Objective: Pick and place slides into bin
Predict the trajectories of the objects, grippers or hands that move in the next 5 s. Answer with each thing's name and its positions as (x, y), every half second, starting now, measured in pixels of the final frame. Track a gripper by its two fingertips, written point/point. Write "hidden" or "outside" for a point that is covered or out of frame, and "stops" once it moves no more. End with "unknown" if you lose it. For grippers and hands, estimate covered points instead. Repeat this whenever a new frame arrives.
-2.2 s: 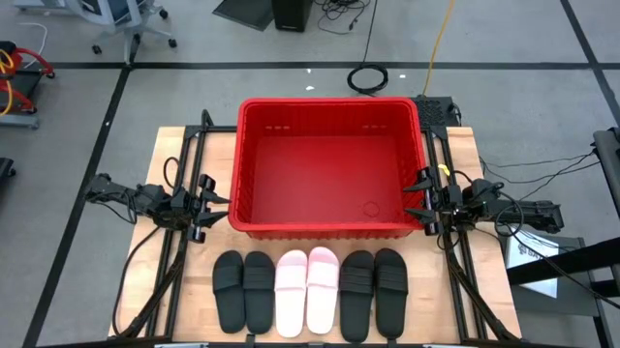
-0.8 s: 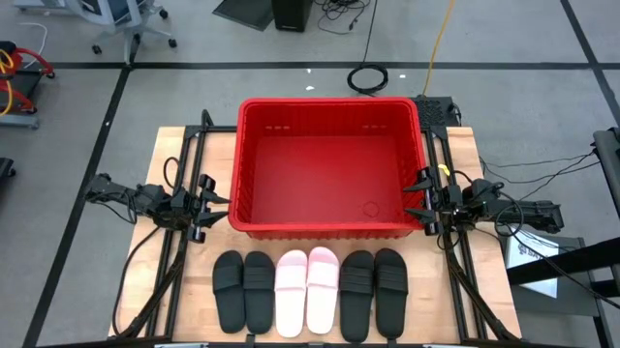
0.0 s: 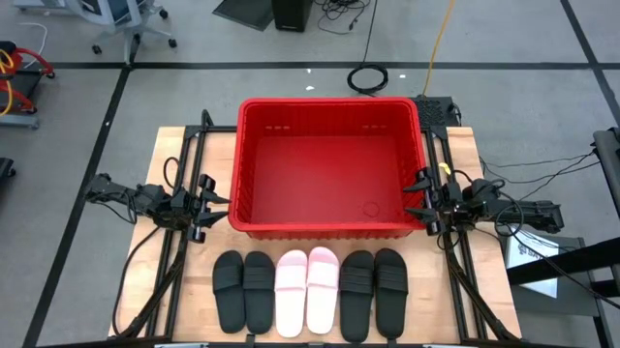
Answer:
robot's left gripper: (229, 202)/(228, 213) (228, 200)/(226, 210) (211, 187)/(207, 198) (193, 175)/(189, 185) (192, 182)/(186, 192) stops
robot's right gripper: (404, 208)/(400, 192) (405, 204)/(402, 187) (419, 196)/(413, 181) (454, 204)/(442, 188) (453, 247)/(436, 231) (405, 310)/(392, 290) (384, 304)/(384, 283) (382, 315)/(390, 299) (380, 321)/(388, 305) (401, 297)/(408, 275) (366, 306)/(357, 288)

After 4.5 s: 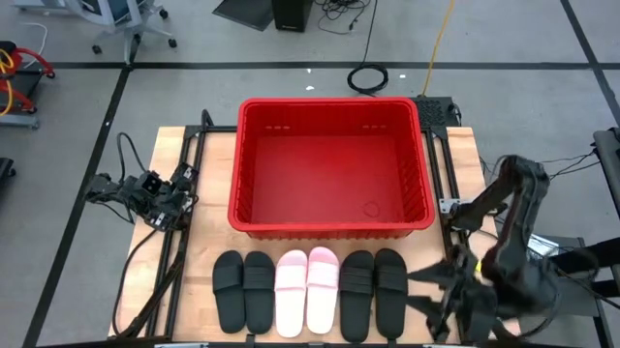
black slide sandal: (390, 293) (390, 293) (390, 293) (390, 293) (390, 293) (391, 291) (392, 289) (397, 291) (401, 294) (401, 306) (395, 306)
robot's right gripper: (401, 297)/(408, 275) (366, 306)/(357, 288) (368, 316)/(363, 300) (385, 302)/(384, 287) (395, 297)/(395, 283) (398, 278)/(399, 266) (392, 270)/(394, 261) (393, 265)/(393, 265) (399, 267)/(399, 266) (403, 281)/(403, 280) (363, 313)/(362, 313)

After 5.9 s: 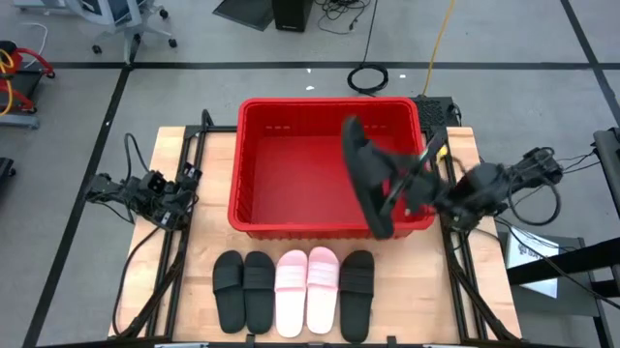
black slide sandal: (368, 177) (380, 129) (376, 134) (371, 138) (363, 150) (374, 157) (378, 159) (381, 161) (382, 162) (379, 162) (372, 163)
robot's left gripper: (196, 182)/(191, 192) (205, 173)/(202, 183) (199, 156)/(200, 166) (203, 143)/(207, 153) (210, 140)/(217, 149) stops
robot's right gripper: (373, 150)/(374, 149) (393, 101)/(393, 101) (393, 83)/(393, 83) (376, 103)/(376, 103) (362, 130)/(362, 130) (373, 137)/(373, 136) (377, 139)/(377, 139) (381, 142)/(381, 141) (379, 141)/(379, 141) (378, 144)/(378, 144) (370, 140)/(370, 139)

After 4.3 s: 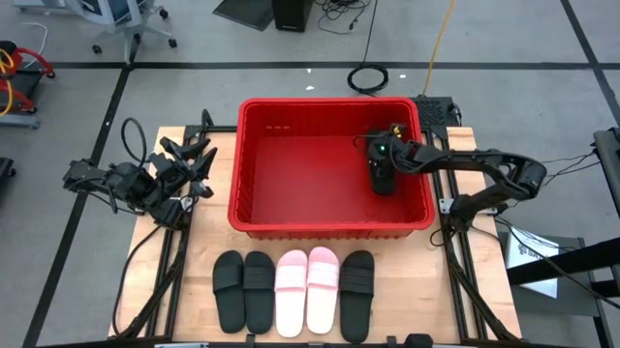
black slide sandal: (382, 162) (375, 162) (366, 163) (357, 164) (352, 164) (348, 163) (346, 163) stops
robot's right gripper: (378, 144)/(379, 143) (374, 143)/(374, 142) (367, 138)/(367, 138) (355, 143)/(355, 143) (348, 145)/(348, 144) (345, 145)/(346, 143) (342, 144)/(343, 142) (342, 145)/(343, 140) (337, 155)/(342, 142) (336, 158)/(340, 144) (329, 157)/(334, 143)

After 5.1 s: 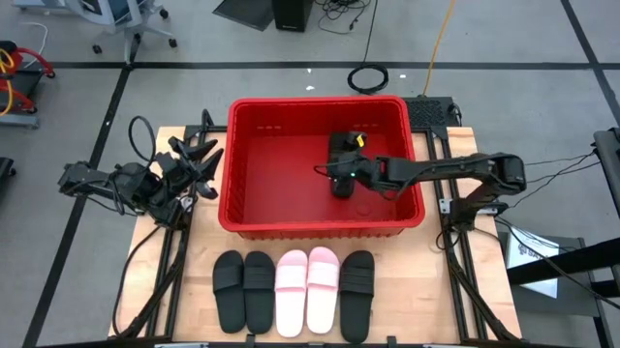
robot's left gripper: (218, 142)/(224, 151) (222, 171)/(221, 184) (225, 214)/(218, 227) (210, 250)/(200, 262) (216, 264)/(206, 277) (225, 290)/(214, 304) (220, 299)/(208, 312) (215, 303)/(202, 316) stops
robot's right gripper: (328, 157)/(334, 142) (320, 167)/(328, 151) (311, 228)/(310, 208) (344, 299)/(331, 278) (363, 332)/(349, 310) (358, 321)/(352, 298) (336, 319)/(333, 300) (344, 311)/(341, 294) (348, 294)/(345, 279) (352, 278)/(351, 267) (352, 271)/(352, 270)

